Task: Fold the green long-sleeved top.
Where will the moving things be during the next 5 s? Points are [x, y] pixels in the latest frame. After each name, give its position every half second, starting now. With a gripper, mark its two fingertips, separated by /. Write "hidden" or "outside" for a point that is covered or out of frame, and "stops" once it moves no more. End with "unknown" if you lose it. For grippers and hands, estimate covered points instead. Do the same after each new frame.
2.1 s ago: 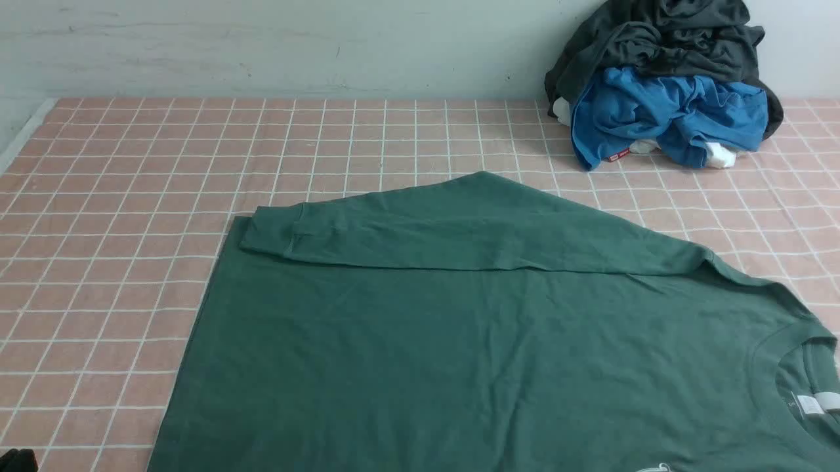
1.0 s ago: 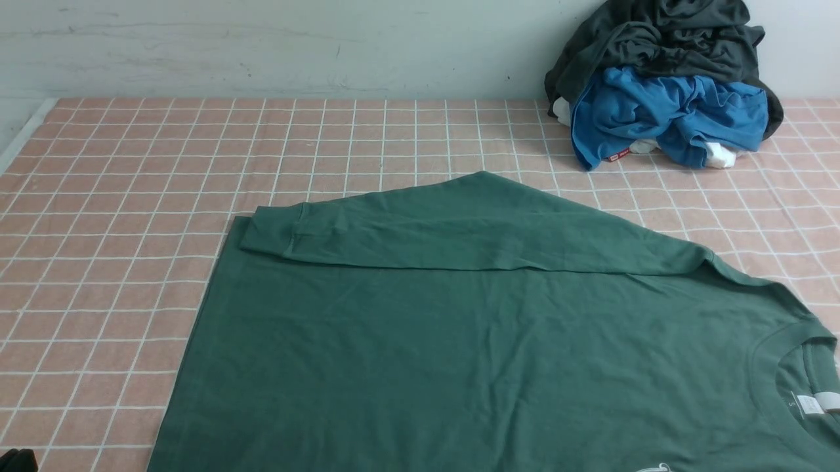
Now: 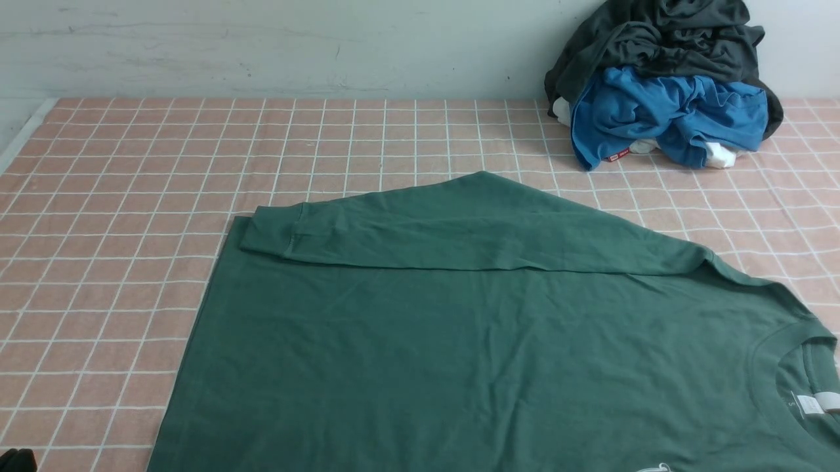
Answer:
robot's left gripper: [27, 468]/[27, 468] [59, 444]/[59, 444] [66, 437]/[66, 437] [54, 372]/[54, 372] outside outside outside outside [269, 289]/[271, 292] [269, 292]/[276, 299] [246, 234]/[281, 258]
robot's right gripper: outside outside outside outside [788, 327]/[788, 327] [782, 435]/[782, 435] [782, 435]/[782, 434] [783, 435]/[783, 435] [779, 446]/[779, 446] [789, 445]/[789, 445] [783, 360]/[783, 360]

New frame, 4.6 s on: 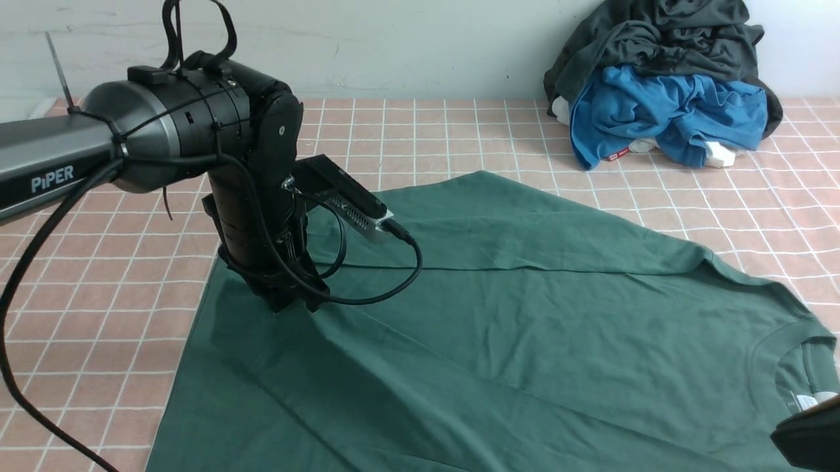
green long-sleeved top: [491, 350] [491, 350] [491, 350] [491, 350] [491, 350] [491, 353] [488, 355] [483, 364] stops
robot's left gripper: [267, 289]/[280, 302] [245, 225]/[278, 250] [272, 237]/[292, 266] [272, 235]/[293, 260] [283, 242]/[290, 250] [265, 241]/[266, 242] [293, 305]/[295, 306] [238, 397]/[239, 399] [230, 424]/[237, 431] outside outside
robot's right gripper: [790, 445]/[790, 445] [773, 339]/[773, 339] [738, 332]/[738, 332] [738, 332]/[738, 332] [738, 332]/[738, 332] [737, 332]/[737, 332] [781, 356]/[781, 356] [807, 364]/[807, 364] [807, 365]/[807, 365] [788, 380]/[792, 374] [780, 390]/[783, 383]

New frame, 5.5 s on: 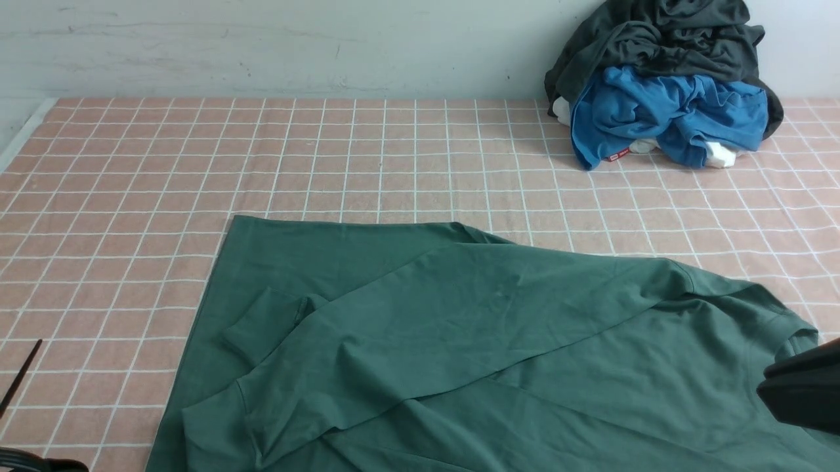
green long-sleeved top: [480, 364] [480, 364] [480, 364] [480, 364] [480, 364] [480, 364] [480, 364] [462, 354] [457, 320] [462, 304] [466, 298]
robot's left gripper: outside outside outside outside outside outside outside [183, 329]/[184, 332] [194, 229]/[195, 230] [229, 210]/[231, 211] [231, 206]/[246, 219]
robot's right gripper: [776, 397]/[779, 390] [776, 397]/[779, 390] [770, 444]/[778, 417] outside outside outside [715, 455]/[715, 453] [702, 334]/[702, 332] [679, 245]/[679, 244] [638, 231]/[638, 230] [622, 225]/[633, 212]

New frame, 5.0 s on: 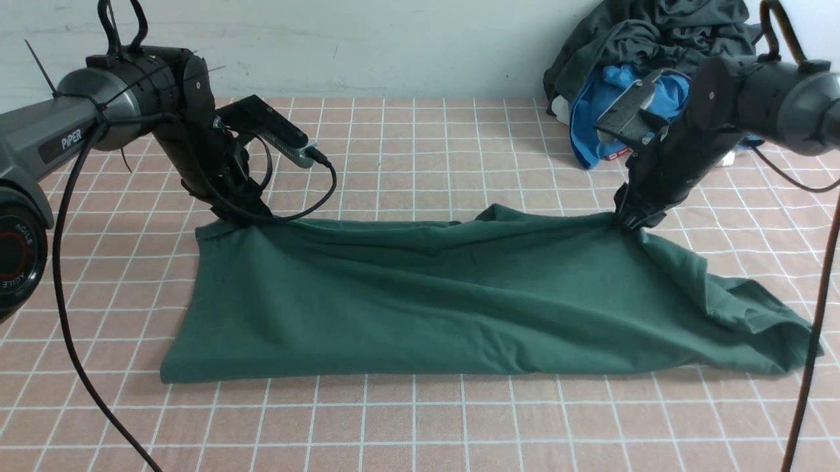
green long-sleeved top: [466, 298] [467, 296] [467, 296] [469, 297] [470, 298] [484, 295] [501, 292] [510, 291] [487, 295] [463, 299] [445, 303]
robot's left gripper: [231, 206]/[246, 219] [192, 190]/[222, 201] [308, 207]/[308, 207] [308, 207]/[308, 207] [270, 296]/[270, 296] [244, 343]/[244, 343] [243, 342]/[243, 342] [187, 213]/[187, 213] [68, 111]/[68, 111] outside outside
robot's right gripper: [622, 225]/[633, 212] [630, 181]/[659, 168] [631, 273]/[656, 264] [766, 297]/[797, 294] [825, 268]/outside [784, 329]/outside [764, 324]/[795, 326] outside [600, 34]/[604, 32] [338, 207]/[341, 206] [305, 231]/[344, 215]

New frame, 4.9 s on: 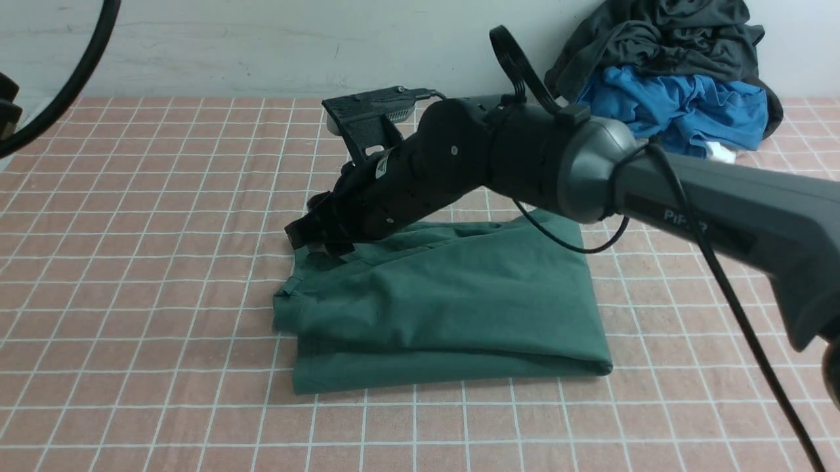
robot's left gripper: outside [10, 119]/[10, 119] outside outside outside stops
robot's right gripper: [309, 239]/[337, 230] [356, 278]/[394, 250] [472, 132]/[492, 115] [632, 85]/[639, 80] outside outside outside outside outside outside outside

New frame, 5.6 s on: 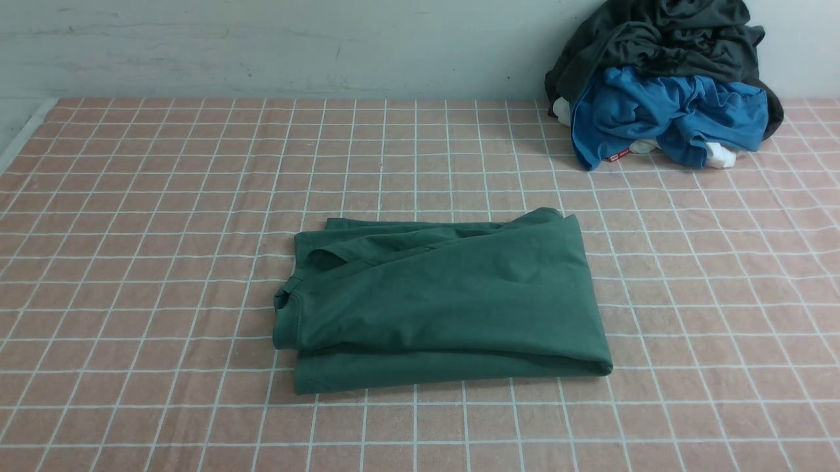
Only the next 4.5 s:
robot's left gripper: outside outside outside outside [3, 468]/[3, 468] stops

